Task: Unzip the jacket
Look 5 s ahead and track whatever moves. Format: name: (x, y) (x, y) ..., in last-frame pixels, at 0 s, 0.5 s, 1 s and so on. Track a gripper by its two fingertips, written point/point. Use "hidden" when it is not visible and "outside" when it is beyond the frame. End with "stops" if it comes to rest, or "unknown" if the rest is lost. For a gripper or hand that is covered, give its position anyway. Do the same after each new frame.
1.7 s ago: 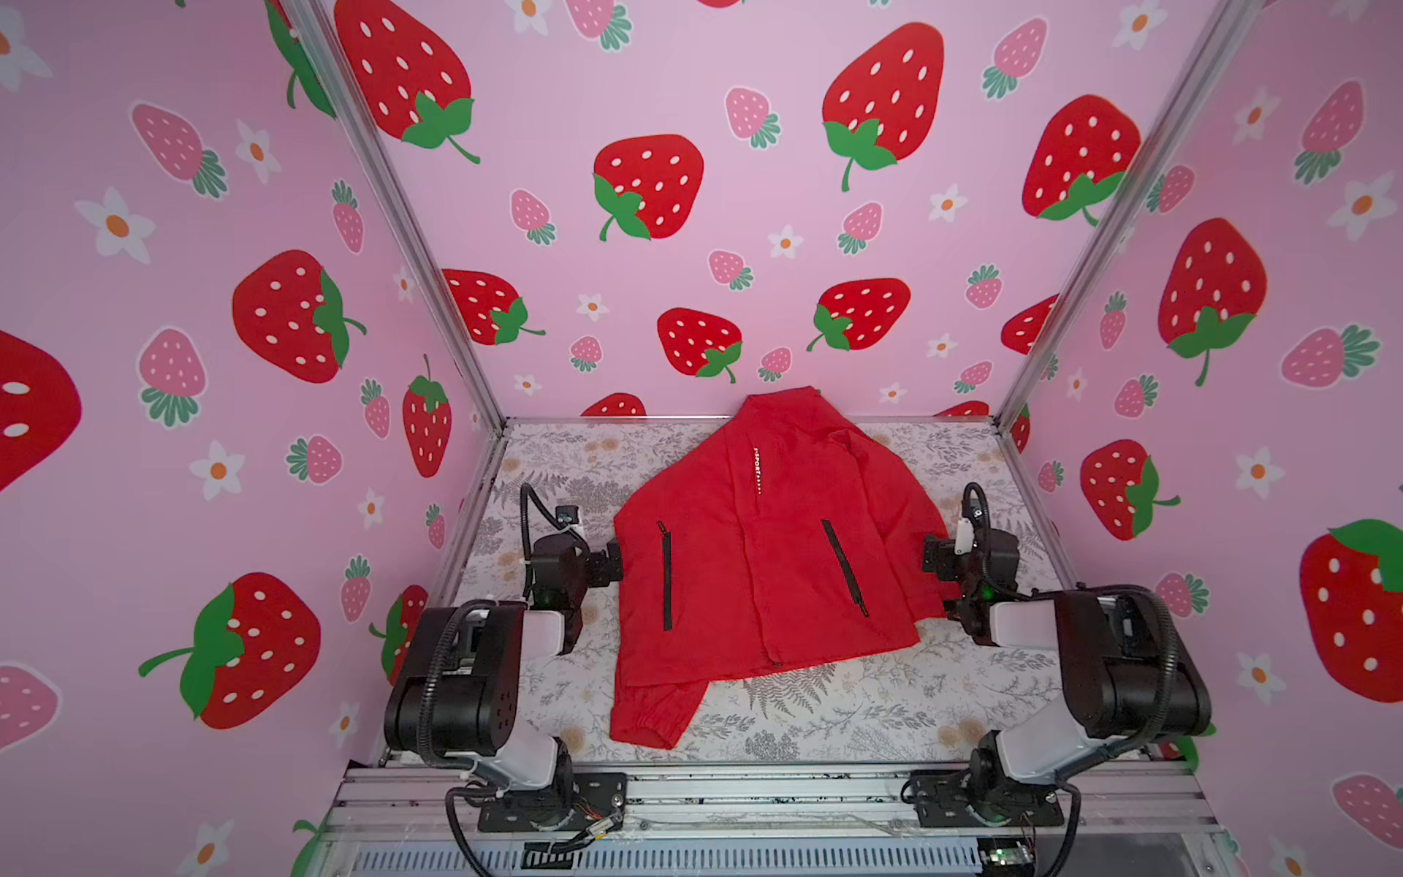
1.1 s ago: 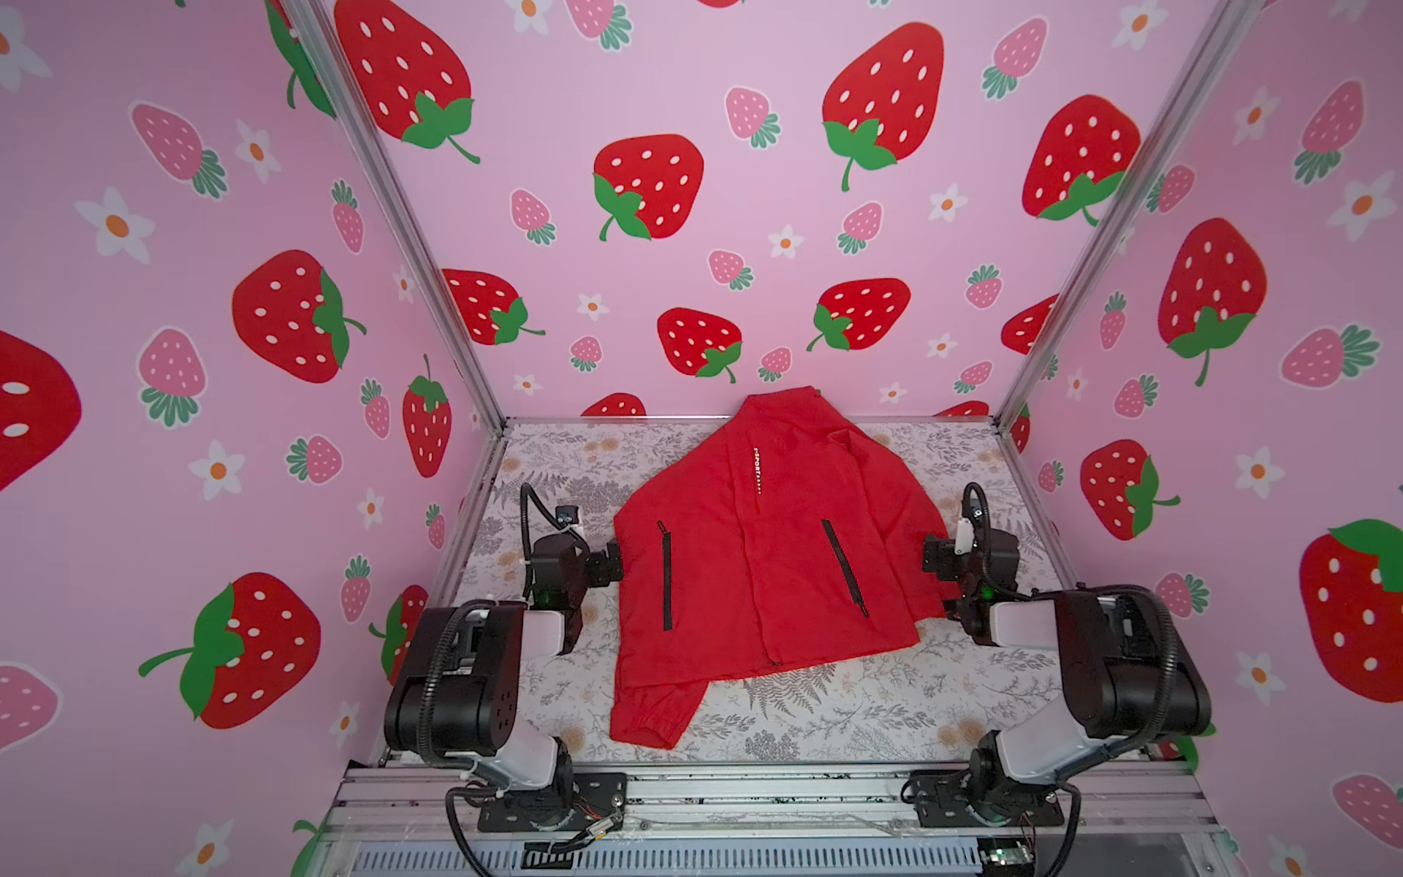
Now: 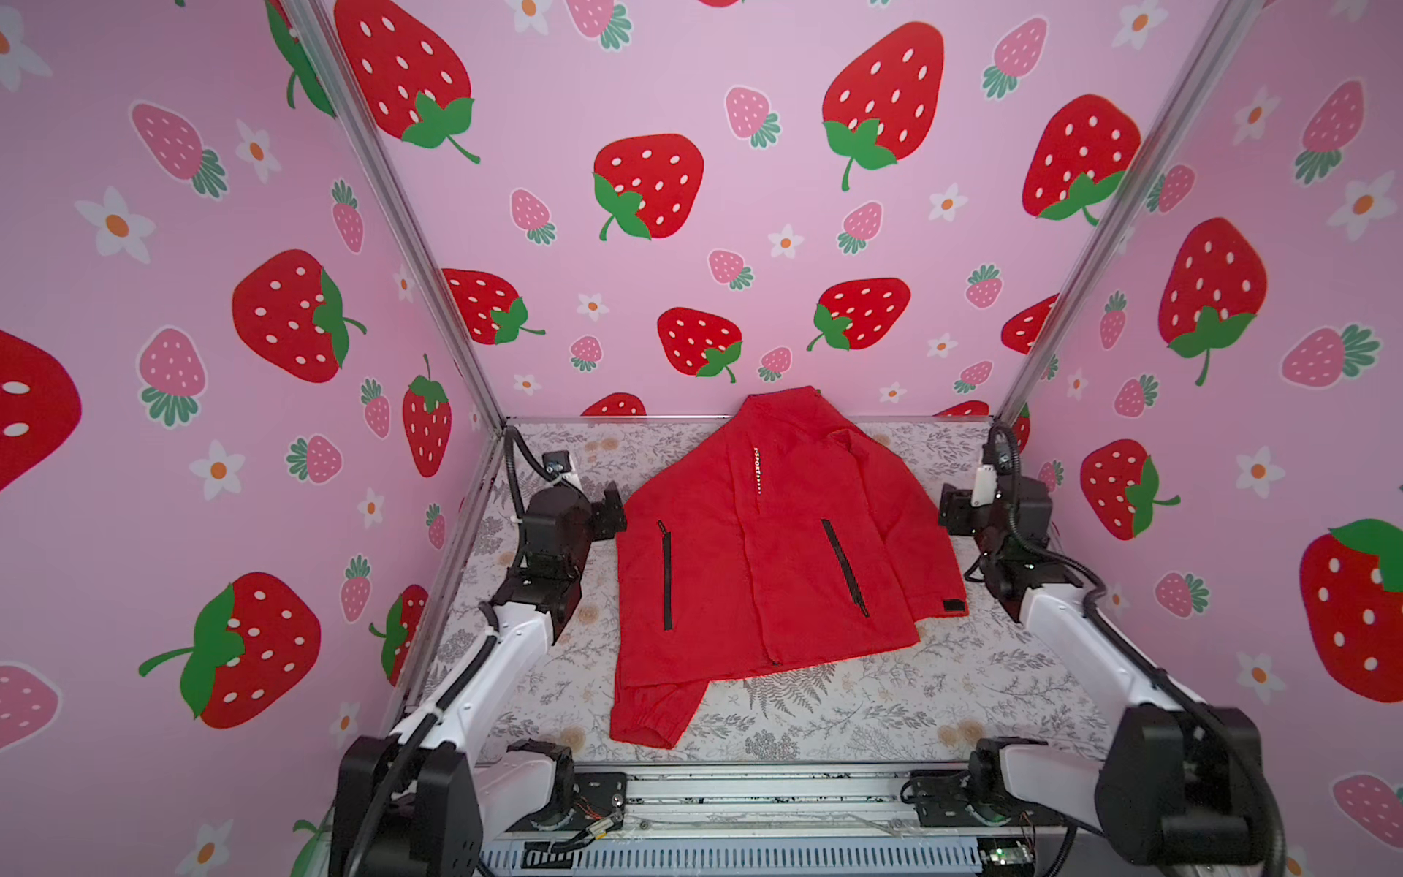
red zip-up jacket: (767, 557) (767, 557) (767, 557) (770, 555) (795, 544) (830, 548) (834, 574) (833, 574) (821, 551) (795, 525) (766, 542)
robot's left gripper: (562, 494)/(611, 488) (593, 553)/(629, 527) (617, 600)/(645, 572) (633, 591)/(650, 573) (670, 545)/(670, 545) (766, 569)/(799, 564) (674, 586)/(711, 574) (694, 601)/(718, 600) (704, 587)/(704, 587) (626, 388)/(628, 389) (575, 475)/(627, 495)
robot's right gripper: (946, 487)/(990, 491) (903, 530)/(928, 538) (885, 551)/(905, 557) (865, 548)/(881, 552) (871, 458)/(871, 458) (960, 411)/(1005, 423) (864, 501)/(903, 504) (862, 512)/(898, 517) (862, 513)/(895, 519) (885, 535)/(921, 550) (892, 585)/(920, 603)

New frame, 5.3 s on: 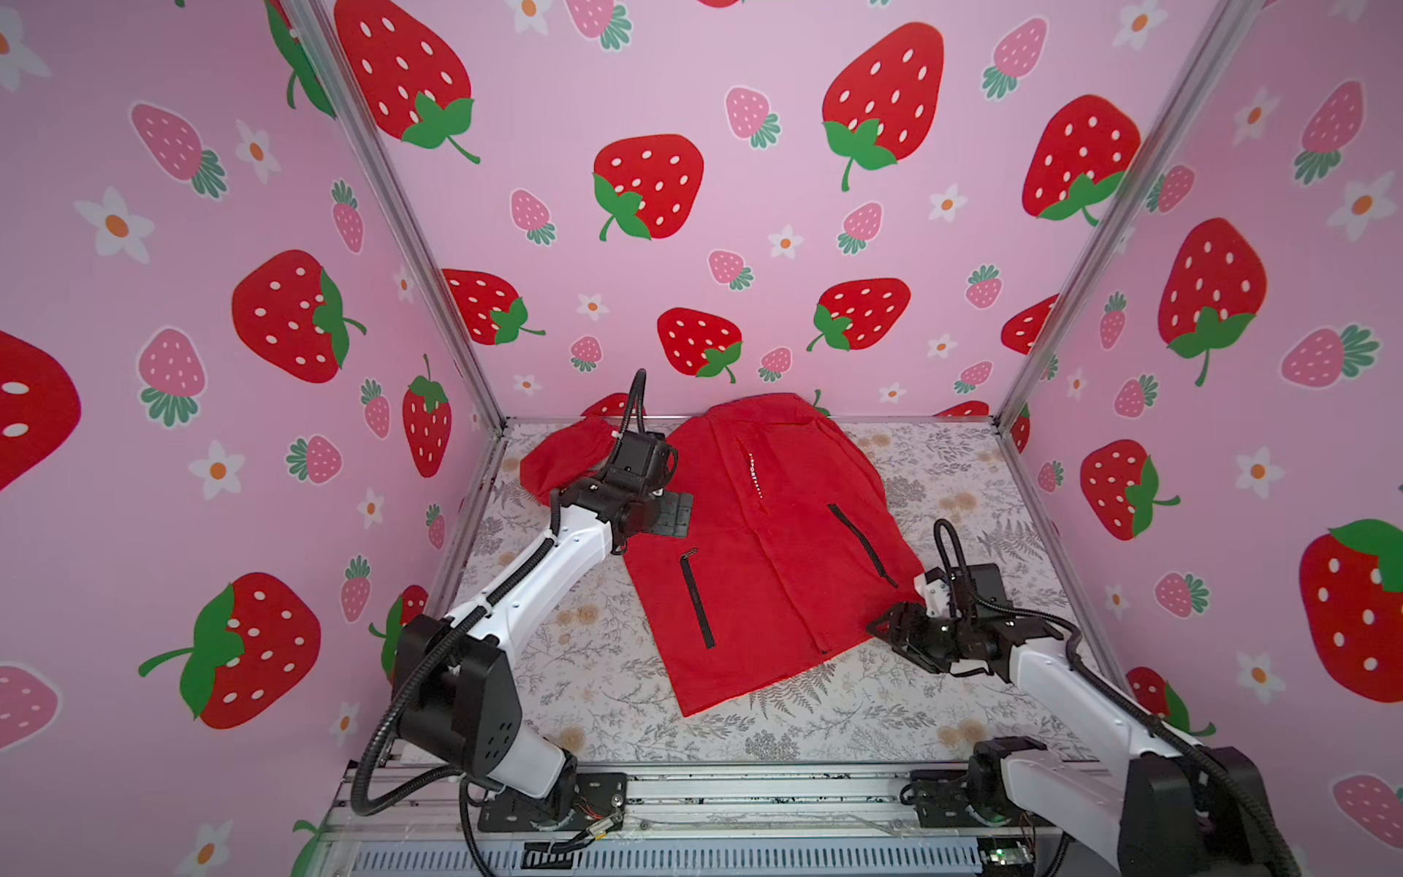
red zip-up jacket: (763, 542) (763, 542) (763, 542) (827, 549) (838, 550) (855, 565) (875, 582) (876, 589) stops
robot's left gripper: (630, 503)/(681, 511) (648, 521)/(688, 512) (652, 501)/(687, 487) (650, 487)/(691, 478) (694, 489)/(723, 482) (739, 476)/(740, 476) (808, 520)/(824, 531) (676, 530)/(709, 521) (712, 542)/(727, 524) (725, 539)/(735, 520) (738, 523)/(744, 509)
robot's right gripper: (869, 626)/(891, 646) (858, 624)/(866, 643) (881, 613)/(881, 613) (988, 567)/(1002, 580) (921, 503)/(966, 515) (874, 501)/(909, 509) (860, 504)/(894, 514) (805, 521)/(839, 519) (799, 528)/(830, 530) stops

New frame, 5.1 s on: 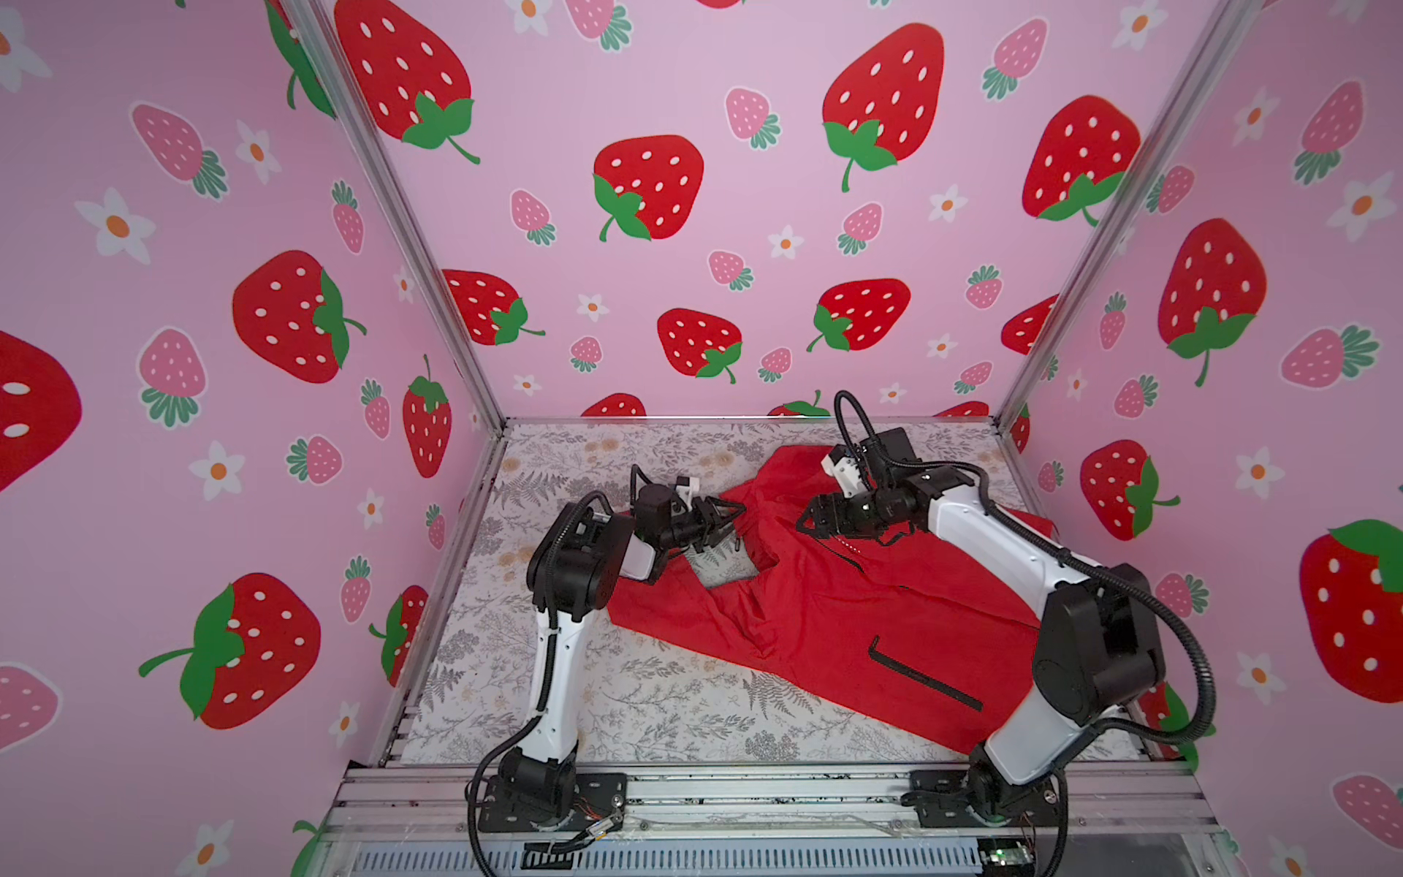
red zip-up jacket: (870, 599) (859, 594) (838, 593) (829, 592) (828, 592) (822, 594) (791, 594) (785, 594) (786, 594) (795, 596) (815, 610)
robot's left gripper: (740, 519)/(744, 508) (738, 455)/(738, 455) (656, 502)/(690, 483) (661, 571)/(682, 557) (684, 558)/(691, 555) (670, 521)/(670, 521) (634, 578)/(634, 578) (626, 587)/(626, 587) (626, 589)/(626, 589) (629, 590)/(629, 590) (634, 611)/(654, 615)
robot's right gripper: (798, 524)/(830, 528) (810, 528)/(843, 533) (826, 537)/(861, 542) (827, 547)/(861, 552) (830, 547)/(860, 555) (857, 555)/(893, 566) (924, 566)/(967, 583) (962, 564)/(990, 579) (956, 563)/(969, 571) (991, 564)/(991, 564) (1011, 540)/(1028, 551)

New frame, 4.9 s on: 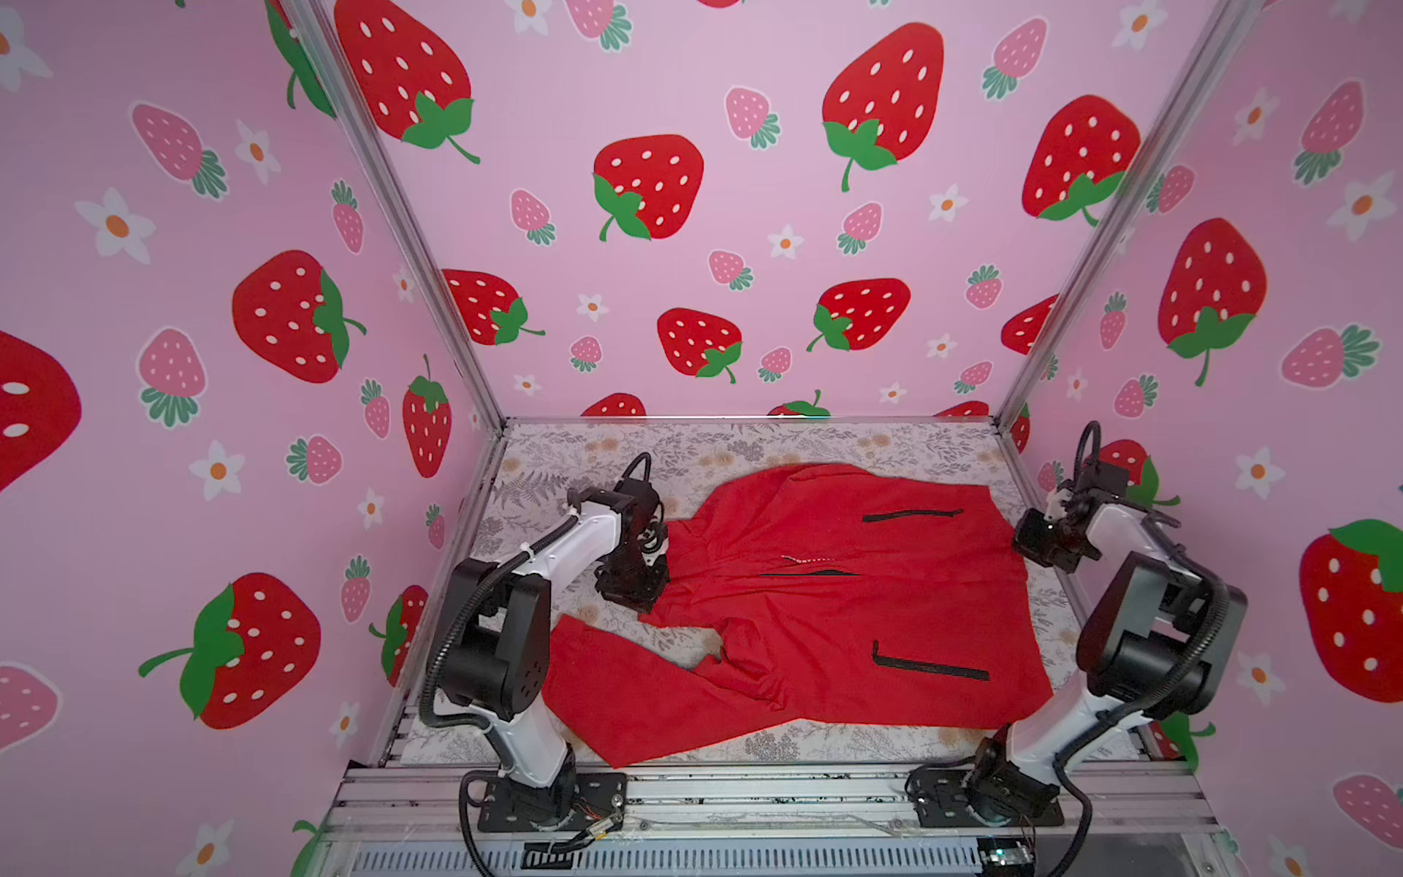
robot's left gripper: (645, 609)/(650, 610) (610, 519)/(641, 508) (654, 539)/(668, 526) (672, 518)/(674, 516) (671, 487)/(673, 483) (635, 495)/(654, 478) (652, 563)/(672, 554) (659, 588)/(661, 587) (641, 570)/(658, 563) (652, 557)/(672, 543) (664, 540)/(672, 533)
robot's right gripper: (1017, 546)/(1021, 549) (916, 502)/(954, 510) (819, 539)/(840, 545) (809, 543)/(830, 548) (783, 596)/(805, 591) (771, 582)/(793, 577) (725, 587)/(740, 583) (722, 628)/(725, 627) (725, 639)/(725, 639) stops

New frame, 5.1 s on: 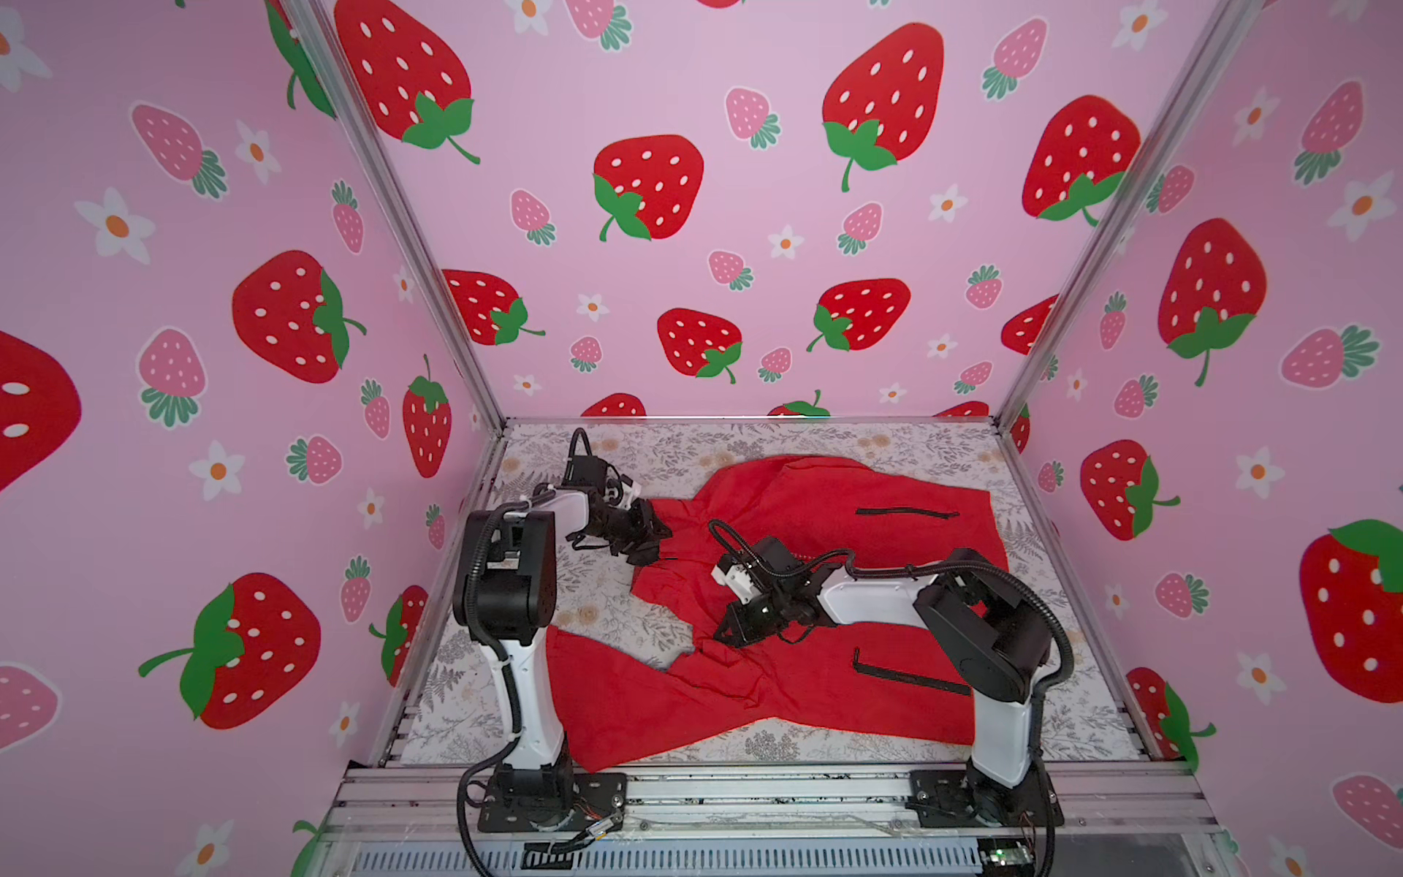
robot's left gripper: (666, 537)/(672, 532) (681, 499)/(682, 498) (678, 491)/(678, 491) (677, 490)/(678, 490) (672, 489)/(673, 489) stops
robot's right gripper: (719, 642)/(719, 642) (717, 639)/(717, 639) (714, 601)/(733, 592) (676, 553)/(686, 545) (677, 547)/(688, 538) (679, 518)/(690, 510) (673, 522)/(680, 515) (668, 520)/(674, 514) (665, 520)/(674, 513) (671, 526)/(681, 519) (662, 509)/(672, 502)

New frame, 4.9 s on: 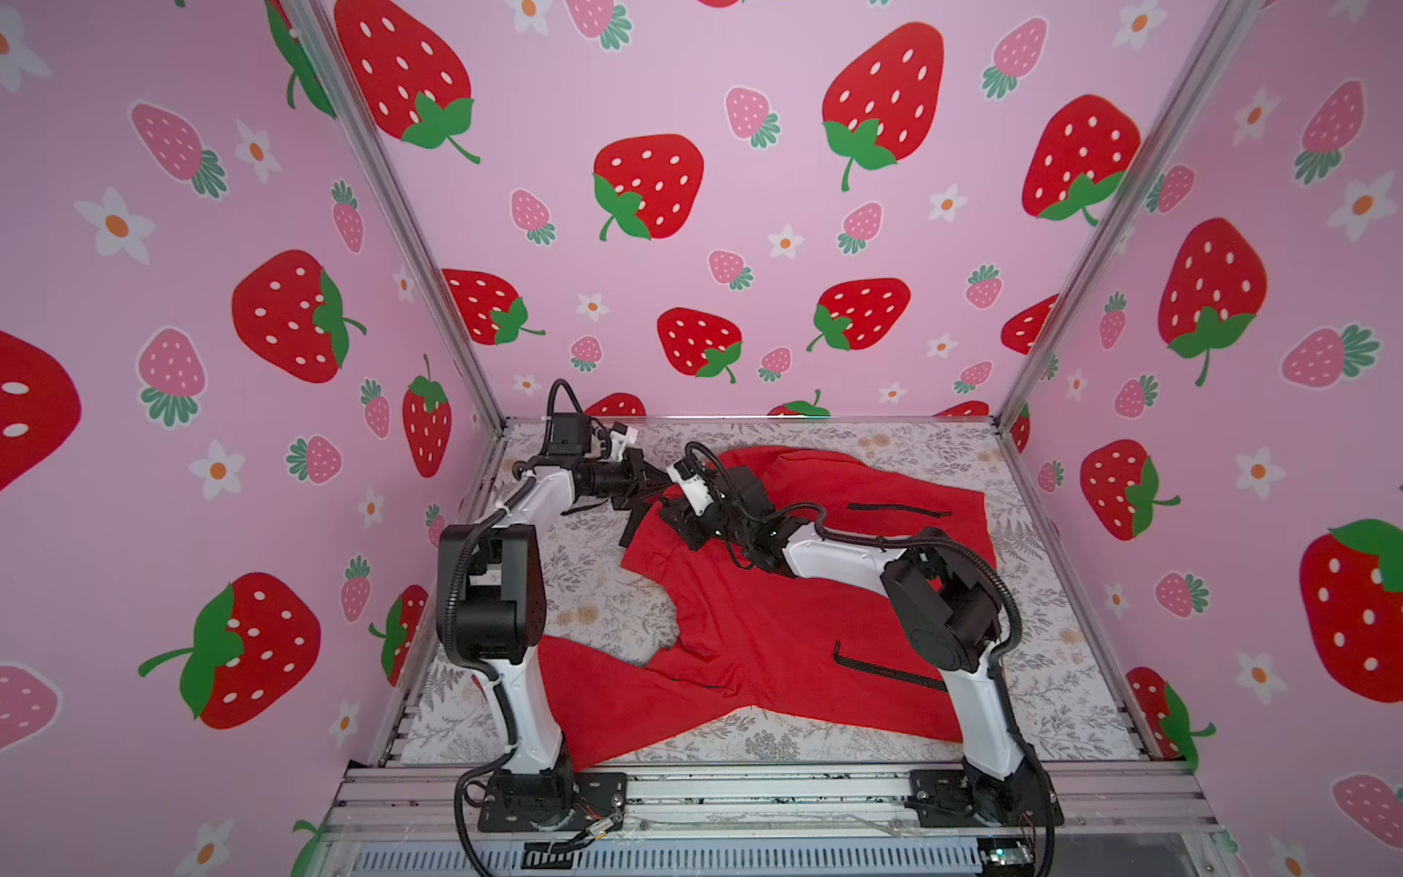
robot's left gripper: (672, 480)/(673, 480) (672, 478)/(672, 478) (674, 472)/(674, 472) (675, 472)/(675, 472) (676, 476)/(676, 476) (643, 482)/(662, 467) (650, 492)/(664, 493) (665, 499)/(673, 502) (652, 489)/(665, 496) (656, 486)/(668, 496) (666, 497)/(673, 504)

